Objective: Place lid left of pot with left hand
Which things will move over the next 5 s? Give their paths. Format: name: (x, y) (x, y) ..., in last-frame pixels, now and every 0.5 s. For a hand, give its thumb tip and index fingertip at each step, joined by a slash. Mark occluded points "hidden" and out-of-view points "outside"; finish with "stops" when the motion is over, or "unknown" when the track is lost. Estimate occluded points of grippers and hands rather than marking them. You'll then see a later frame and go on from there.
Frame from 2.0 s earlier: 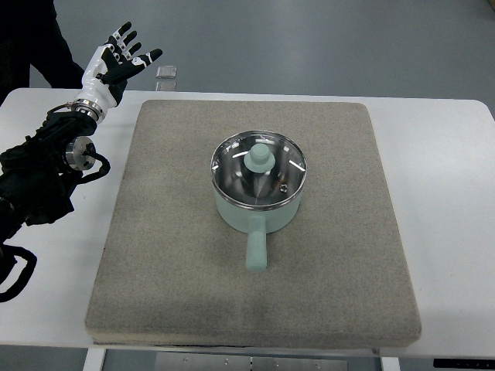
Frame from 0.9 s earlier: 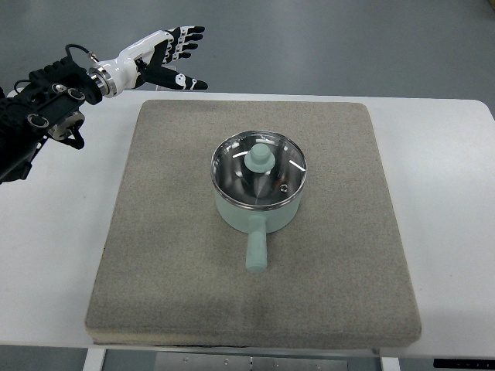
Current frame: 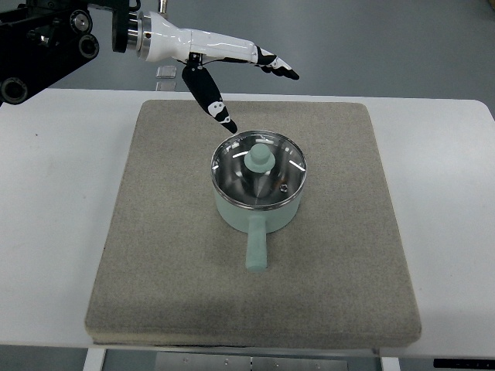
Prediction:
white and black robot hand: (235, 131)/(299, 78) (220, 144)/(296, 114) (222, 152)/(295, 134) (229, 154)/(300, 140) (229, 161)/(299, 147) (228, 164)/(298, 149) (239, 166)/(308, 151) (237, 164)/(306, 150) (236, 165)/(302, 152) (243, 163)/(289, 156) (251, 160)/(281, 156)

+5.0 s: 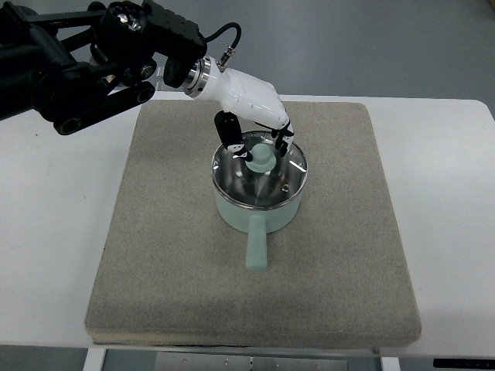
glass lid with mint green knob: (260, 169) (261, 169) (262, 166) (263, 146) (235, 123) (190, 121) (170, 135) (169, 154) (172, 161) stops
white and black robot hand: (251, 160)/(282, 156) (252, 161)/(274, 158) (255, 157)/(277, 155) (254, 138)/(275, 135) (227, 116)/(247, 110) (184, 114)/(202, 108) (163, 128)/(182, 122) (162, 148)/(180, 141) (165, 155)/(182, 148) (165, 157)/(182, 150) (166, 159)/(183, 151)

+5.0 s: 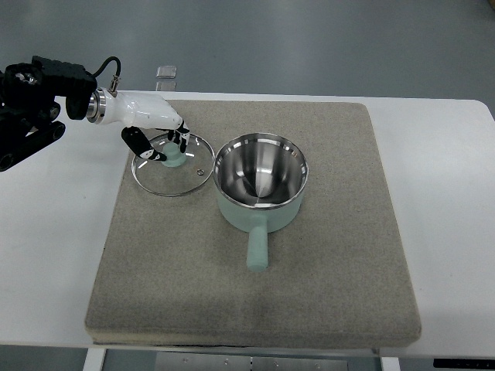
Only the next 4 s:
white and black robot hand: (166, 159)/(183, 151) (167, 148)/(197, 128) (168, 137)/(211, 104) (179, 82)/(209, 19) (177, 32)/(141, 1) (167, 42)/(133, 1) (162, 35)/(127, 1) (153, 25)/(118, 1) (134, 12)/(98, 0)

